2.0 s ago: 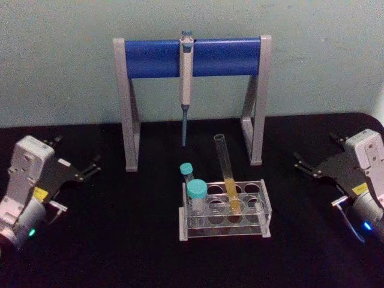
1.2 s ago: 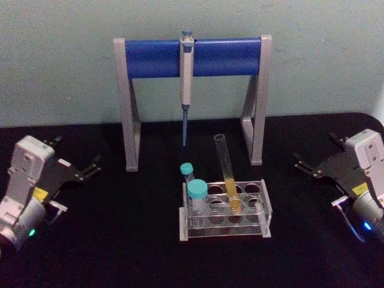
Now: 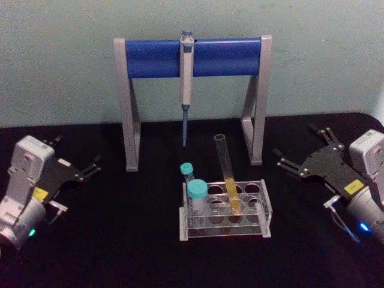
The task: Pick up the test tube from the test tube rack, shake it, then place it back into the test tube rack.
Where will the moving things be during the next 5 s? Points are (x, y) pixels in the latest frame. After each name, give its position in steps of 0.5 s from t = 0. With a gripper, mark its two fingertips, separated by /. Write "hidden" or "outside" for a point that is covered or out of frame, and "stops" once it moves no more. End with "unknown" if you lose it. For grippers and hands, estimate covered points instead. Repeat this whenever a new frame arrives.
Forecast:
glass test tube with yellow liquid: (228, 175) (228, 175) (228, 175) (228, 175) (228, 175) (228, 175) (228, 175) (228, 175) (229, 174) (230, 172) (232, 163)
robot's right gripper: (277, 149)/(310, 125) (244, 157)/(274, 127) (218, 165)/(244, 136) (210, 165)/(235, 139) (212, 165)/(237, 140) (212, 166)/(237, 141) (212, 166)/(238, 141) (216, 162)/(233, 145) (222, 156)/(228, 150) (222, 156)/(228, 150) (227, 147)/(233, 141)

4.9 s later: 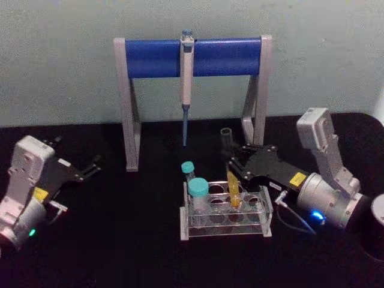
glass test tube with yellow liquid: (231, 167) (237, 145) (244, 131) (235, 135) (243, 145) (253, 134) (245, 125) (247, 147) (251, 140) (243, 134) (237, 138)
robot's right gripper: (226, 151)/(232, 144) (233, 130)/(239, 124) (245, 113)/(252, 107) (237, 116)/(244, 110) (235, 138)/(241, 130) (247, 118)/(254, 111) (247, 108)/(254, 102) (249, 128)/(254, 122) (251, 131)/(258, 123) (239, 116)/(246, 109) (232, 124)/(238, 118)

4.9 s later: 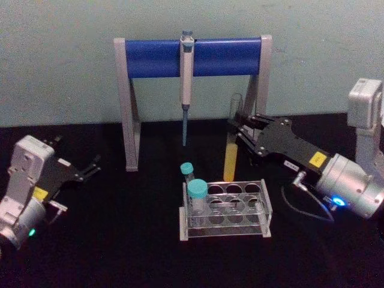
glass test tube with yellow liquid: (233, 137) (254, 144) (257, 135) (245, 131) (243, 137) (239, 146) (239, 149) (236, 154) (233, 158) (233, 164) (232, 169)
robot's right gripper: (232, 121)/(238, 114) (250, 134)/(256, 127) (254, 116)/(261, 110) (241, 112)/(248, 107) (243, 119)/(249, 113) (238, 127)/(244, 121) (237, 131)/(244, 125) (233, 136)/(239, 130) (231, 143)/(237, 137) (231, 149)/(237, 143) (229, 152)/(235, 147)

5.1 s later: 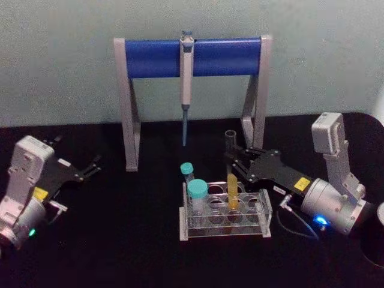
robot's right gripper: (228, 153)/(234, 147) (227, 157)/(233, 151) (226, 158)/(232, 152) (226, 158)/(232, 152) (220, 163)/(237, 146) (217, 166)/(242, 142) (247, 132)/(279, 109) (276, 154)/(311, 141) (276, 162)/(309, 149) stops

